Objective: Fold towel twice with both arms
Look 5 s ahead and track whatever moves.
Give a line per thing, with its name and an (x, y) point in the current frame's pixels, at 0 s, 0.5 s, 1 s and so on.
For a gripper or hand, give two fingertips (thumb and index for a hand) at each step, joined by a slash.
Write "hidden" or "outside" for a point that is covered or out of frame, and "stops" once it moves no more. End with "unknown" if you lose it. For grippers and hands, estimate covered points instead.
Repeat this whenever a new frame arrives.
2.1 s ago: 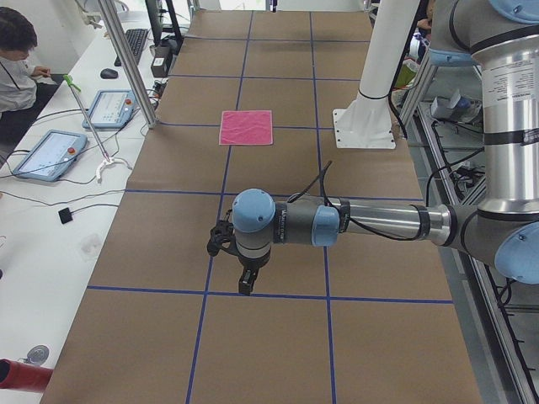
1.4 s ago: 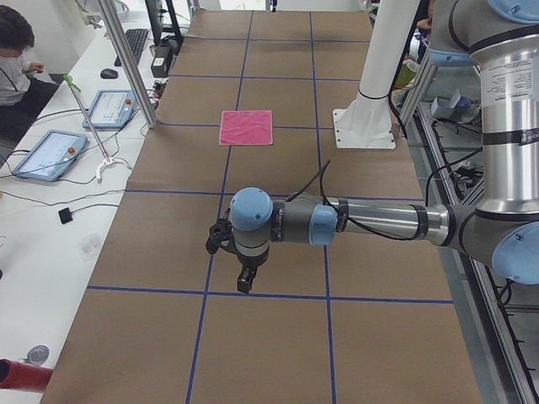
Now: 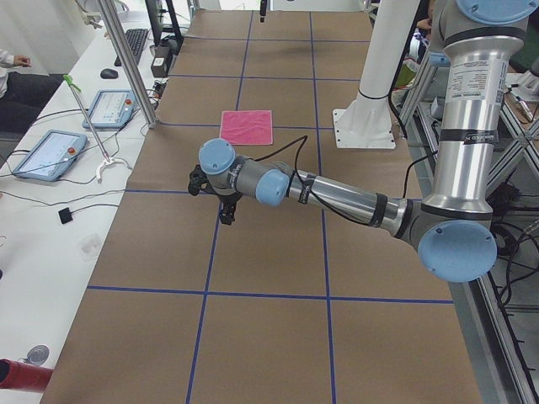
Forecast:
hand on the right: (25, 62)/(30, 66) (25, 70)/(30, 72) (44, 67)/(49, 71) outside outside outside outside outside outside outside outside
robot's left gripper: (232, 220)/(240, 194) (244, 191)/(244, 168) (257, 162)/(254, 142) (270, 149)/(265, 132) (267, 143)/(261, 126) (266, 144)/(260, 128) (268, 144)/(263, 131) (269, 144)/(265, 133) stops
robot's right gripper: (264, 25)/(265, 19) (261, 35)/(264, 30) (258, 50)/(264, 45) (258, 64)/(266, 60) (261, 74)/(270, 69) stops

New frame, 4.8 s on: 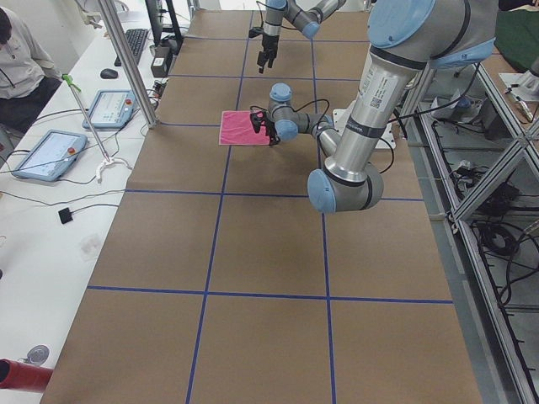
robot's right gripper: (262, 76)/(270, 71) (262, 76)/(270, 71) (262, 76)/(270, 71) (262, 76)/(270, 71) (262, 76)/(270, 71) (265, 82)/(272, 76) (265, 97)/(272, 91) (264, 104)/(271, 97) (264, 108)/(272, 102) (266, 113)/(272, 108) (268, 115)/(273, 111)

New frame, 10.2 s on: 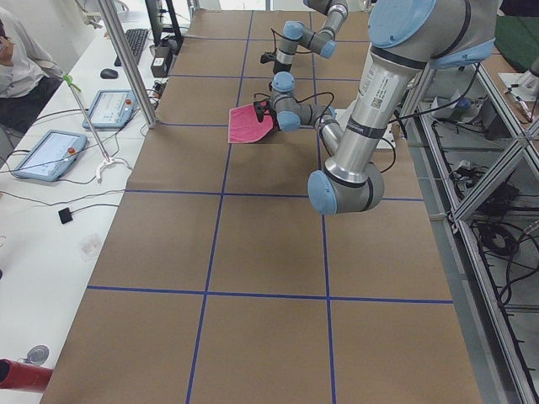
pink and grey towel: (251, 124) (248, 124) (245, 124) (244, 124) (243, 124) (242, 124) stops
robot's left gripper: (275, 128)/(275, 128) (266, 127)/(266, 127) (255, 126)/(255, 125) (244, 122)/(244, 122) (240, 126)/(240, 126) (239, 129)/(239, 129) (235, 130)/(235, 130) (232, 133)/(232, 133) (232, 137)/(230, 130) (233, 138)/(229, 121) (237, 138)/(234, 122)
robot's right gripper: (274, 102)/(274, 102) (270, 100)/(270, 100) (265, 98)/(265, 98) (257, 97)/(257, 97) (246, 101)/(246, 101) (241, 103)/(241, 103) (240, 103)/(240, 103) (238, 106)/(238, 105) (232, 104)/(235, 102) (229, 100)/(236, 94) (232, 93)/(237, 86)

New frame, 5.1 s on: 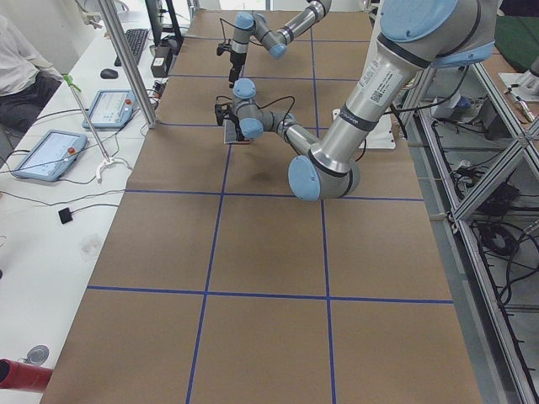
pink and grey towel: (238, 125) (238, 125) (238, 125) (238, 125) (238, 125) (238, 125) (238, 125) (239, 126) (241, 129) (246, 137) (249, 143)
hand on the left: outside outside outside (19, 135)/(19, 141) (14, 134)/(13, 140) stops
robot's left gripper: (239, 140)/(235, 123) (245, 144)/(240, 128) (246, 142)/(239, 129) (249, 142)/(241, 129) (251, 142)/(244, 131) (251, 142)/(246, 134) (250, 141)/(247, 135) (249, 139)/(248, 137) (251, 137)/(251, 137) (258, 146)/(258, 146) (261, 155)/(261, 155)
robot's right gripper: (233, 91)/(237, 83) (233, 81)/(236, 74) stops

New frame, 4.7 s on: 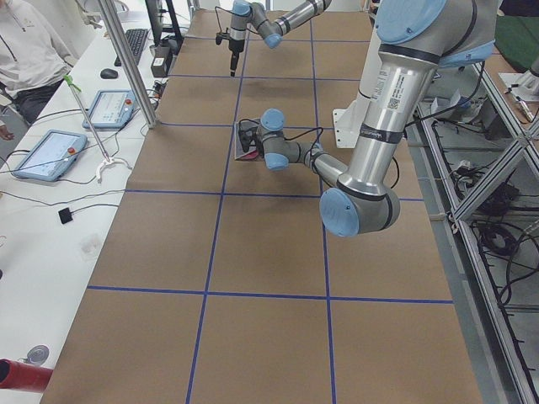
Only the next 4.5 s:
robot's left gripper: (259, 150)/(259, 150) (260, 155)/(260, 155) (258, 146)/(258, 146) (255, 129)/(255, 129) (255, 120)/(255, 120) (253, 116)/(253, 116) (255, 119)/(255, 112) (254, 122)/(253, 106) (258, 139)/(262, 125) (247, 175)/(258, 160)
robot's right gripper: (234, 79)/(236, 72) (234, 79)/(236, 72) (234, 79)/(237, 72) (235, 79)/(237, 71) (235, 77)/(237, 70) (236, 77)/(237, 70) (236, 77)/(237, 70) (237, 74)/(238, 67) (241, 53)/(241, 45) (251, 30)/(249, 23)

